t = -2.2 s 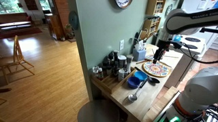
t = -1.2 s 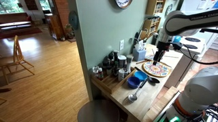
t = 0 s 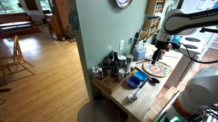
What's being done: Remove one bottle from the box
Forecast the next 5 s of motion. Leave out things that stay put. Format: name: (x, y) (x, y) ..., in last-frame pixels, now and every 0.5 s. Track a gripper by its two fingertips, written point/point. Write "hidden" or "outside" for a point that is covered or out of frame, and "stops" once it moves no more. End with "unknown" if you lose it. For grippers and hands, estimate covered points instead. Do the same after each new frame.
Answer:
dark-capped spice bottle: (115, 71) (115, 71) (115, 71) (115, 71) (115, 71) (115, 71) (115, 71) (115, 71) (115, 71) (116, 70) (116, 65)
gripper: (156, 61)/(153, 64) (147, 63)/(144, 66) (137, 60)/(132, 64) (128, 57)/(121, 61) (124, 57)/(117, 60) (123, 61)/(116, 64) (122, 62)/(114, 66) (121, 63)/(113, 67) (119, 65)/(113, 67) (118, 65)/(115, 66) (118, 62)/(116, 63)

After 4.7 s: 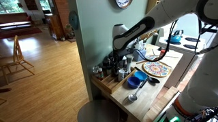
dark-capped spice bottle: (116, 69) (116, 61) (120, 48) (128, 41) (134, 41) (134, 43) (133, 49) (132, 53) (131, 57) (131, 59) (131, 59)
gripper: (118, 65)/(115, 66) (118, 58)/(116, 59) (123, 42)/(120, 42) (133, 35)/(130, 34) (138, 35)/(135, 35) (138, 37)/(135, 37) (136, 44)/(134, 44) (136, 50)/(133, 50) (134, 53)/(131, 53) (134, 55)/(131, 55) (138, 48)/(131, 48)

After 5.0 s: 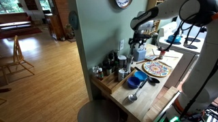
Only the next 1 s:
gripper: (138, 48)/(131, 48) (153, 41)/(144, 41) (165, 40)/(156, 39)

